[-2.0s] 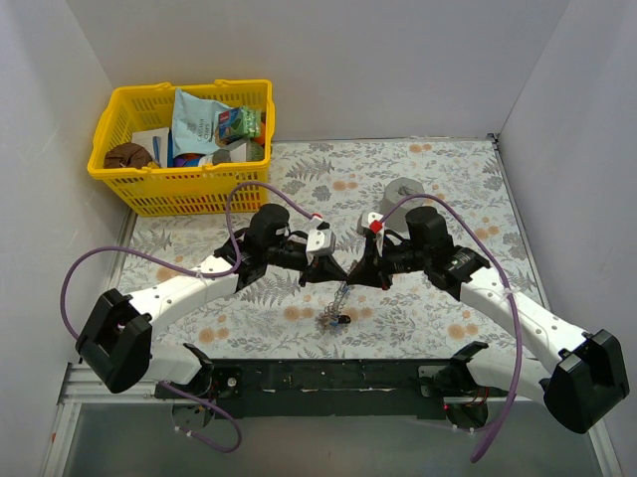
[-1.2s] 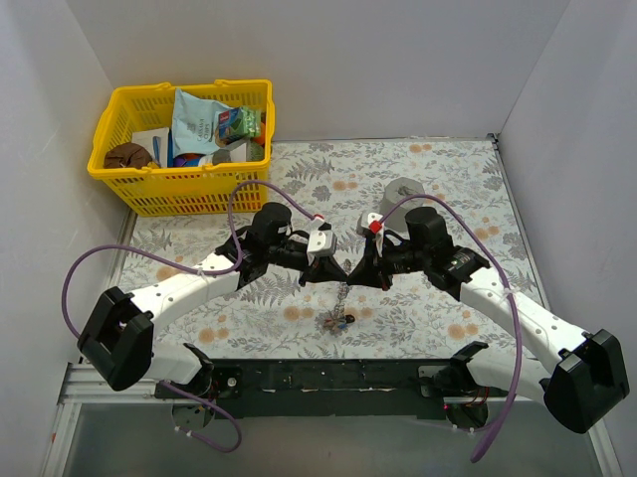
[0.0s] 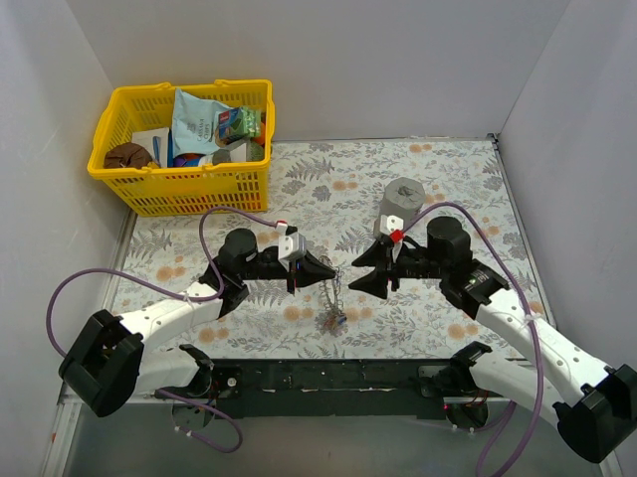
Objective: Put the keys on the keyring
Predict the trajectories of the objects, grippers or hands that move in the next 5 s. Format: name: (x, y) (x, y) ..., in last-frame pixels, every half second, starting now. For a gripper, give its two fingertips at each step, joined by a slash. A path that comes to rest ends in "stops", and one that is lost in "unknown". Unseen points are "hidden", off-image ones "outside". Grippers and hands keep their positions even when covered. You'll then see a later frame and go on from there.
blue-headed key: (340, 319) (338, 322) (336, 325) (333, 328) (327, 327) (332, 324) stops
robot's right gripper: (348, 286)/(351, 264) (347, 289)/(347, 270) (345, 292)/(344, 280) (342, 285)/(342, 285) (342, 285)/(342, 285) (342, 291)/(342, 291) (346, 293)/(346, 281) (341, 289)/(343, 268) (337, 280)/(337, 275) (338, 284)/(338, 277) (336, 278)/(336, 278)

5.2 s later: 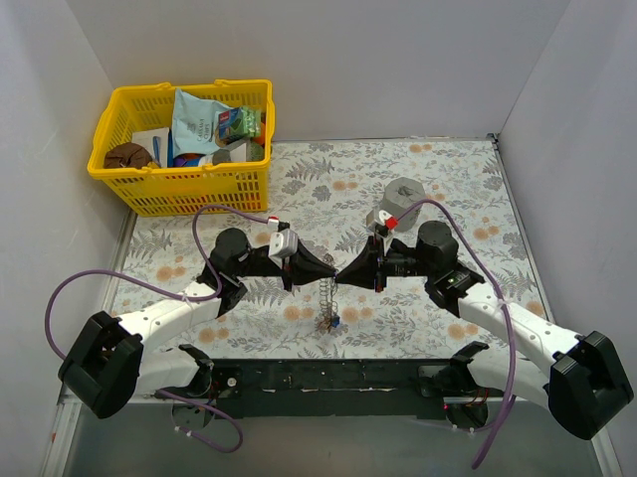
large metal keyring disc: (327, 287) (335, 285) (340, 288) (338, 296) (335, 298) (336, 294) (338, 291) (339, 282) stops
blue-headed key: (334, 321) (339, 316) (344, 319) (339, 320) (337, 324) (342, 325) (345, 296) (346, 271) (346, 269) (344, 278) (344, 278)
robot's left gripper: (336, 273)/(336, 273) (334, 260)/(334, 276) (338, 270)/(336, 283) (345, 275)/(343, 283) (345, 275)/(344, 280) (344, 279)/(344, 279) (343, 280)/(343, 280) (341, 268)/(341, 268) stops
robot's right gripper: (336, 277)/(336, 277) (340, 275)/(340, 275) (344, 280)/(344, 280) (342, 282)/(342, 282) (341, 283)/(341, 283) (341, 282)/(341, 282) (342, 278)/(349, 251) (348, 279)/(355, 251) (349, 279)/(351, 257) (346, 275)/(346, 272) (346, 274)/(346, 274)

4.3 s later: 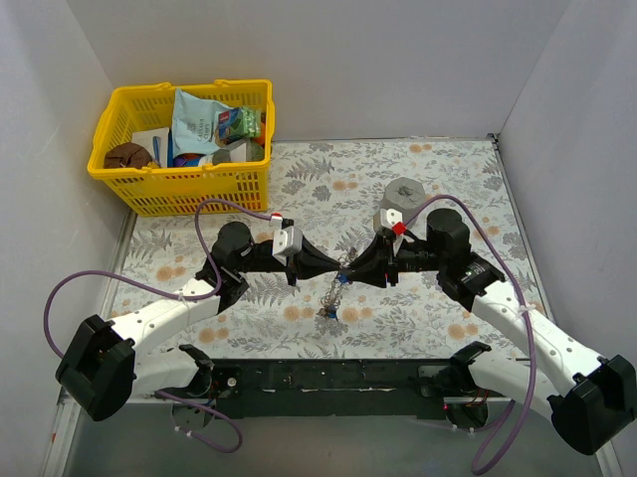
robot's right gripper: (346, 277)/(347, 268) (346, 273)/(346, 273) (346, 277)/(346, 277) (346, 278)/(346, 278) (343, 280)/(343, 280) (353, 282)/(361, 253) (346, 272)/(349, 256) (341, 270)/(342, 263) (340, 271)/(340, 266) (345, 269)/(347, 259) (341, 270)/(342, 262)

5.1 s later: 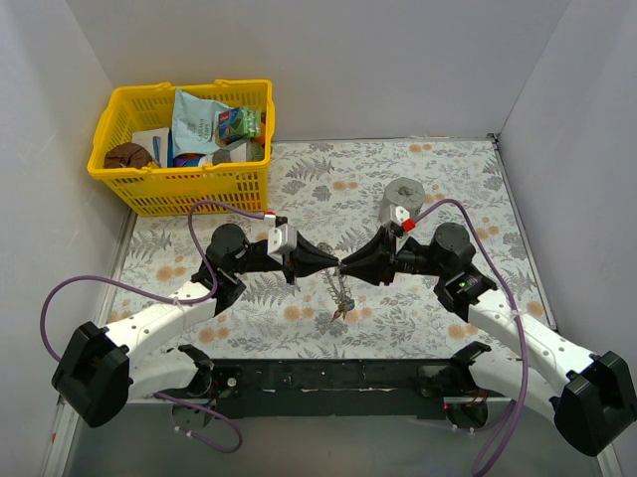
robot's left gripper: (339, 262)/(339, 262) (339, 262)/(339, 262) (338, 248)/(338, 261) (339, 260)/(338, 272) (342, 271)/(341, 276) (344, 273)/(344, 273) (342, 268)/(342, 268) (345, 262)/(345, 262) stops
robot's right gripper: (340, 270)/(341, 262) (339, 264)/(339, 264) (341, 262)/(341, 262) (343, 273)/(343, 273) (342, 271)/(342, 271) (342, 274)/(343, 271) (348, 273)/(353, 252) (351, 274)/(357, 248) (350, 269)/(353, 254) (349, 273)/(349, 263) (348, 274)/(349, 262)

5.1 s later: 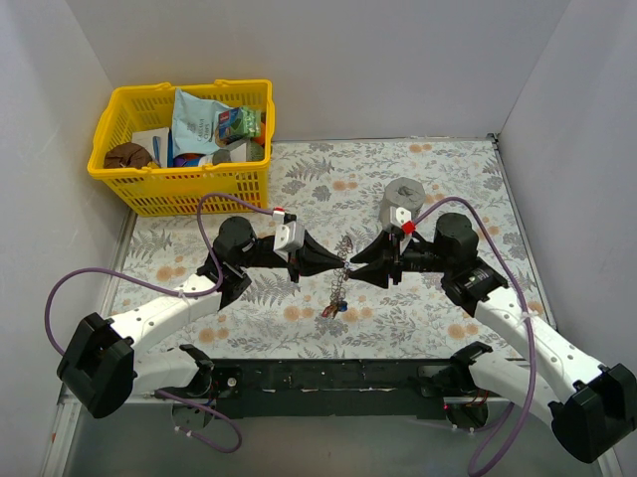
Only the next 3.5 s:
large metal keyring disc: (341, 270) (342, 271) (350, 270) (370, 281) (364, 305) stops
blue-headed key: (347, 270) (348, 273) (359, 270) (369, 275) (351, 303) stops
robot's left gripper: (345, 264)/(345, 264) (344, 265)/(344, 265) (355, 258)/(355, 258) (371, 259)/(371, 259) (337, 271)/(348, 296) (332, 255)/(348, 278) (272, 241)/(299, 242) (230, 247)/(258, 233)
robot's right gripper: (349, 275)/(350, 260) (350, 278)/(355, 251) (354, 279)/(362, 244) (356, 277)/(366, 243) (354, 278)/(364, 245) (354, 280)/(364, 247) (366, 260)/(392, 243) (392, 247)/(425, 242)

